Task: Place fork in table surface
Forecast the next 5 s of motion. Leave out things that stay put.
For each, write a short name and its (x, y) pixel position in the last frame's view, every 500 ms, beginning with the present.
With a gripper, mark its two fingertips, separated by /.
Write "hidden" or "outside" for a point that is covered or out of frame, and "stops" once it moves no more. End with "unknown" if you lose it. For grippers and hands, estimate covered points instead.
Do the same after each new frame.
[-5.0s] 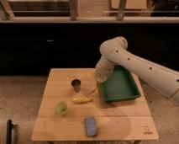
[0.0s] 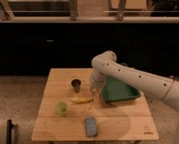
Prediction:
silver metal fork: (91, 103) (90, 104) (89, 106) (88, 107) (87, 108) (87, 110) stops
robot's right gripper: (93, 93)/(92, 93) (92, 95)/(91, 95) (92, 98)/(90, 97) (90, 100)/(89, 100) (90, 103)/(88, 102) (93, 108)/(83, 101) (95, 109)/(80, 99) (95, 109)/(79, 99) (96, 108)/(80, 97) (97, 106)/(80, 97) (98, 104)/(81, 96)

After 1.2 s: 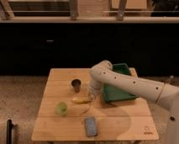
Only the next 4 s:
silver metal fork: (88, 106) (88, 107) (87, 109) (87, 110) stops
robot's right gripper: (91, 99)/(90, 98) (90, 101)/(89, 100) (91, 105)/(86, 102) (95, 109)/(81, 100) (95, 109)/(80, 99) (95, 109)/(79, 98) (97, 107)/(80, 97) (98, 105)/(80, 96) (98, 104)/(81, 95)

